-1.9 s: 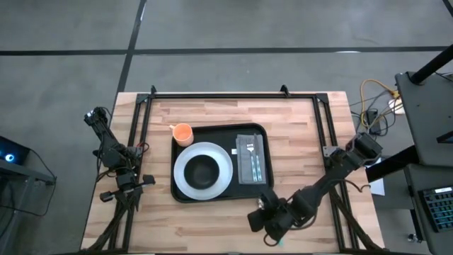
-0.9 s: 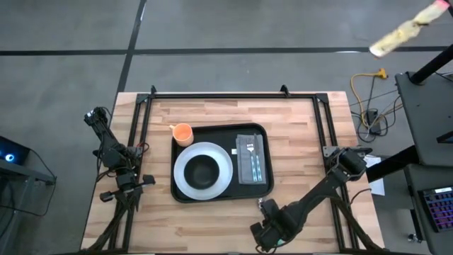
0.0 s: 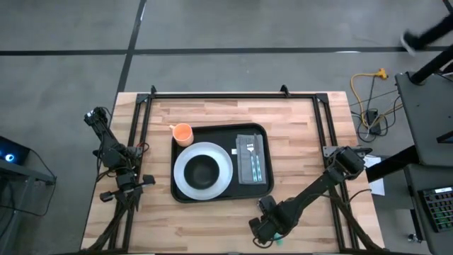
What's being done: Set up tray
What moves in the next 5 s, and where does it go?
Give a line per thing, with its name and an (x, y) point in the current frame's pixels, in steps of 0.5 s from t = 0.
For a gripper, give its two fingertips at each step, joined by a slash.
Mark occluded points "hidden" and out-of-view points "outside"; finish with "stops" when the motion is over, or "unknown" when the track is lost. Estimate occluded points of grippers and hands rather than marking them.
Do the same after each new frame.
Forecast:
spoon with teal handle: (270, 223) (269, 223) (268, 224) (267, 225) (266, 227) (258, 224) (249, 210) (245, 193) (244, 177) (244, 163) (244, 160)
robot's right gripper: (268, 222)/(270, 222) (269, 223)/(271, 222) (268, 224)/(270, 223) (267, 224)/(270, 223) (266, 226)/(267, 225) (256, 225)/(257, 224) (244, 208)/(245, 208) (242, 192)/(243, 192) (244, 177)/(245, 177) (244, 161)/(245, 161) (244, 160)/(245, 160)

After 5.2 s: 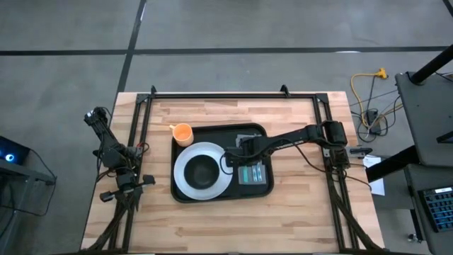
robot's right gripper: (244, 161)/(245, 161) (246, 160)/(247, 160) (243, 160)/(244, 160) (243, 160)/(244, 160) (244, 160)/(245, 160) (242, 158)/(246, 158) (238, 157)/(242, 156) (227, 154)/(230, 154) (227, 155)/(229, 153) (227, 156)/(229, 153) (226, 176)/(226, 173)

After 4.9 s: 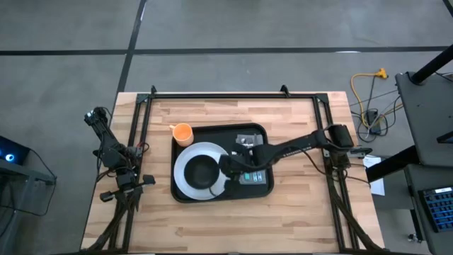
robot's right gripper: (225, 171)/(226, 167) (234, 197)/(234, 194) (262, 213)/(260, 210) (292, 200)/(289, 197) (322, 192)/(318, 189) (339, 198)/(335, 196) (332, 202)/(328, 199) (326, 205)/(322, 202) (299, 186)/(298, 182) stops

